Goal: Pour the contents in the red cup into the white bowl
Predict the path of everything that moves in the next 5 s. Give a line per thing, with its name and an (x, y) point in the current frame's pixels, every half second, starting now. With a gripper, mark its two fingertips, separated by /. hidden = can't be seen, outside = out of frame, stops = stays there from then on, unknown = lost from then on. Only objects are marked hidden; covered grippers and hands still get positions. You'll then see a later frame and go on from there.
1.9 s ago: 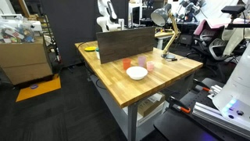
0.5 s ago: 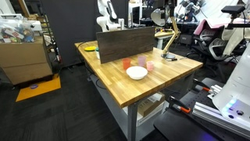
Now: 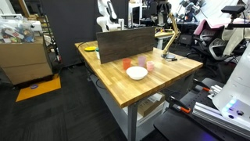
gripper: (165, 23)/(157, 24) (163, 28)/(156, 29) (149, 38)/(143, 38) (145, 38)/(139, 38) (143, 40)/(137, 40) (134, 47)/(128, 48) (132, 47)/(125, 48) (130, 48)/(124, 49) (128, 51)/(124, 52) (127, 52)/(122, 54) (127, 52)/(122, 54)

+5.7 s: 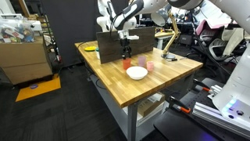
gripper: (130, 57)/(125, 59) (125, 57)/(120, 59) (127, 56)/(123, 58) (128, 58)/(124, 60) (129, 60)/(124, 62) (130, 62)/(125, 64) (129, 62)/(125, 65) (129, 62)/(125, 64) (129, 61)/(124, 64) (129, 62)/(125, 63) (128, 60)/(124, 62)

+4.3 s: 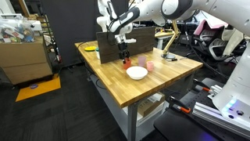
red cup: (127, 64) (127, 64) (124, 58) (123, 56) (123, 55) (127, 57) (132, 60) (132, 61) (130, 60) (129, 59) (129, 59)
gripper: (129, 62)/(125, 63) (129, 62)/(125, 63) (126, 56)/(122, 58) (123, 51)/(119, 53) (125, 53)/(121, 55) (129, 55)/(125, 57) (133, 58)/(130, 60) (133, 58)/(130, 60) (132, 55)/(129, 58) (129, 55)/(127, 59) (129, 55)/(127, 59)

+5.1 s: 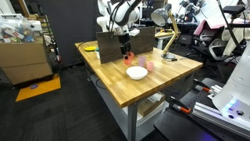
red cup: (129, 59) (121, 56) (116, 54) (115, 54) (114, 53) (114, 53) (117, 53) (119, 54) (116, 52) (114, 50) (115, 49)
gripper: (129, 55)/(127, 59) (122, 52)/(119, 56) (117, 51)/(113, 54) (117, 51)/(113, 54) (117, 51)/(113, 54) (115, 49)/(111, 53) (119, 49)/(115, 53) (121, 50)/(117, 54) (119, 49)/(115, 53) (114, 47)/(110, 50) (117, 46)/(112, 49)

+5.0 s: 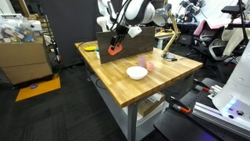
red cup: (115, 49) (115, 49) (118, 49) (122, 51) (127, 52) (131, 54) (132, 56) (132, 57) (129, 55) stops
gripper: (117, 46)/(112, 49) (117, 46)/(112, 49) (119, 45)/(114, 48) (124, 48)/(119, 51) (131, 49)/(125, 52) (133, 52)/(128, 55) (134, 54)/(129, 57) (134, 54)/(129, 57) (131, 52)/(126, 56) stops

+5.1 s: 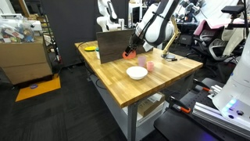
red cup: (129, 54) (131, 56) (131, 56) (130, 54) (129, 52) (127, 49) (127, 49) (127, 50) (127, 48) (127, 44) (126, 41)
gripper: (132, 52)/(126, 55) (133, 54)/(128, 57) (133, 54)/(128, 57) (133, 53)/(128, 57) (131, 44)/(125, 48) (130, 46)/(124, 50) (130, 47)/(124, 51) (130, 47)/(124, 51) (129, 44)/(123, 48) (128, 39)/(122, 43) (128, 36)/(121, 39)

